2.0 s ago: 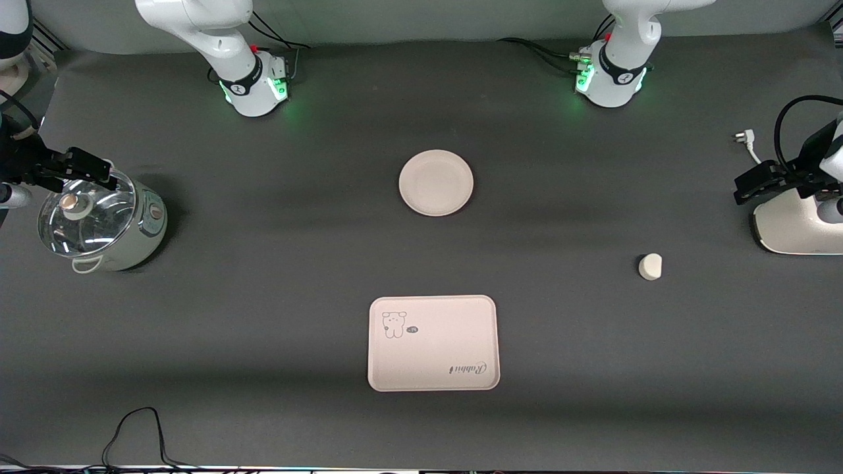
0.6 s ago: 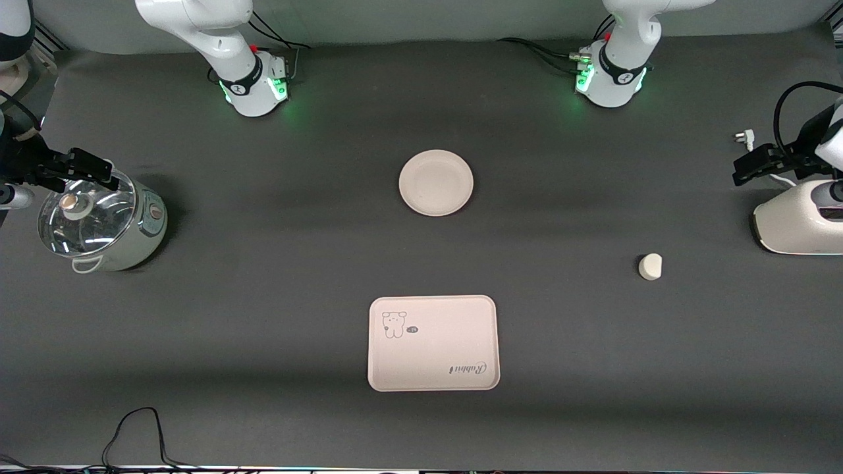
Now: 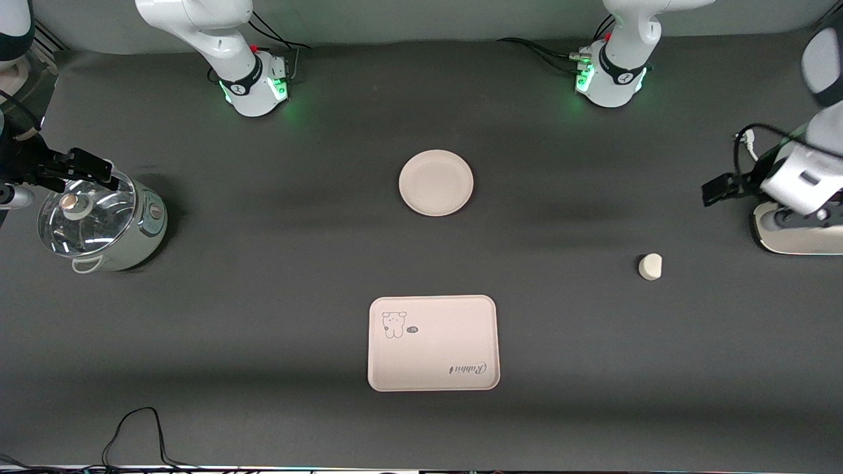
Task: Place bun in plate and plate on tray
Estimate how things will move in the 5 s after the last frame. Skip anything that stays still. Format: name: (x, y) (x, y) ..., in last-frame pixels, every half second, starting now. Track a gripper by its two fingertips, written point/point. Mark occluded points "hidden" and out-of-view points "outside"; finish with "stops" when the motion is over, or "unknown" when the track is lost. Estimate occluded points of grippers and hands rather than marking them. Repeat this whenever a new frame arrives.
small white bun: (651, 266) (651, 266) (651, 266) (666, 260) (685, 253) (704, 246) (762, 206) (727, 198) (614, 213) hidden hidden
robot's left gripper: (707, 202)/(758, 197) (668, 251)/(711, 248) (637, 266)/(674, 265) (628, 273)/(662, 271) (639, 274)/(648, 274) (681, 260)/(693, 260) (779, 208)/(796, 208) (725, 210)/(742, 210) (581, 223)/(595, 220) (461, 203)/(473, 200) (444, 204)/(454, 201)

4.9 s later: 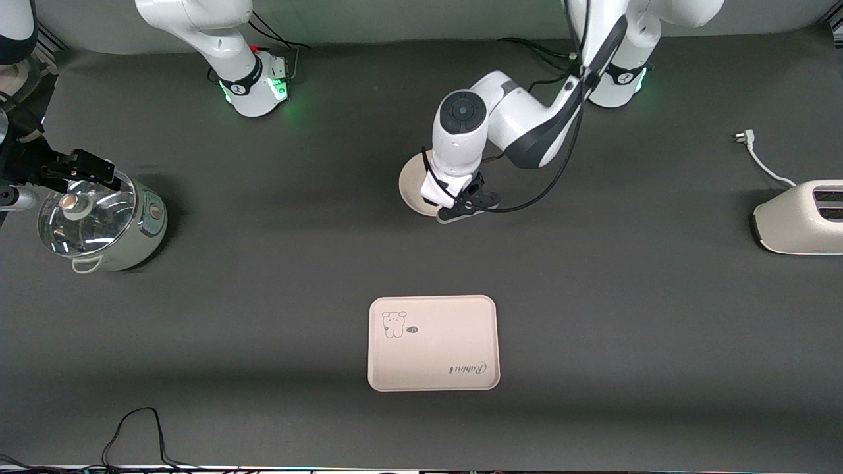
robot's left gripper: (445, 204)/(455, 201) (428, 195)/(437, 191) (417, 195)/(441, 185) (430, 195)/(463, 180) (528, 218)/(570, 201) (649, 246)/(699, 236) (715, 223)/(769, 214) (735, 203)/(790, 196) (736, 197)/(792, 191) (740, 190)/(798, 185) (735, 195)/(793, 191)
robot's right gripper: (68, 188)/(117, 186) (68, 188)/(117, 186) (68, 188)/(117, 186) (69, 188)/(118, 186) (109, 175)/(160, 171) (239, 128)/(288, 125) (333, 107)/(377, 98) (356, 122)/(396, 114) (370, 146)/(406, 140) (378, 174)/(410, 171) (380, 188)/(410, 185)

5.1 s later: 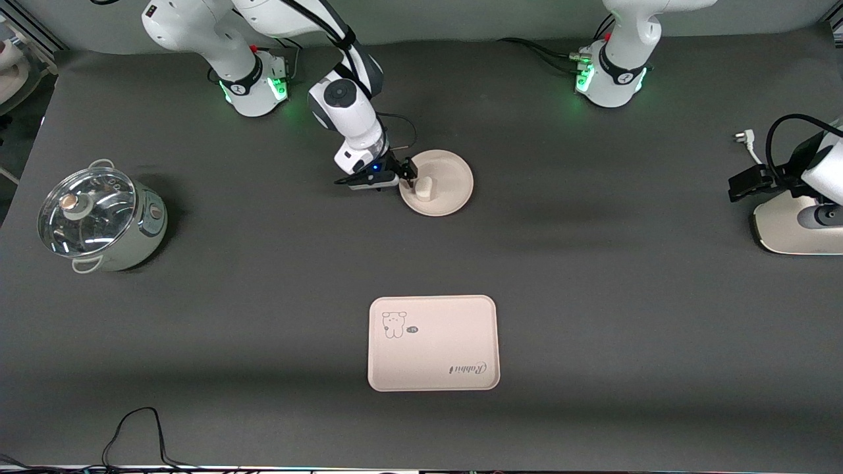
small white bun: (424, 188) (424, 188) (422, 192) (420, 189) (418, 196) (416, 254) (420, 333) (421, 341) stops
round beige plate: (436, 183) (436, 183) (435, 187) (435, 185) (434, 192) (432, 252) (436, 332) (437, 340) stops
robot's right gripper: (380, 189)/(410, 186) (389, 190)/(407, 188) (399, 190)/(400, 190) (399, 190)/(401, 190) (394, 184)/(396, 184) (390, 244)/(391, 244) (395, 320)/(396, 321) (399, 330)/(400, 331) (399, 329)/(404, 331) (377, 315)/(407, 326) (294, 271)/(333, 281)

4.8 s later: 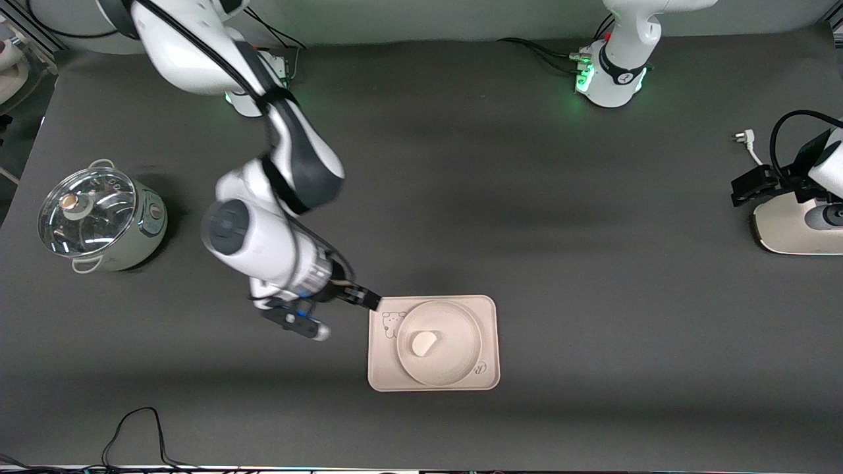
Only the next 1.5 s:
robot's right gripper: (338, 292)/(373, 305) (203, 232)/(247, 234) (88, 207)/(136, 201) (70, 204)/(119, 199)

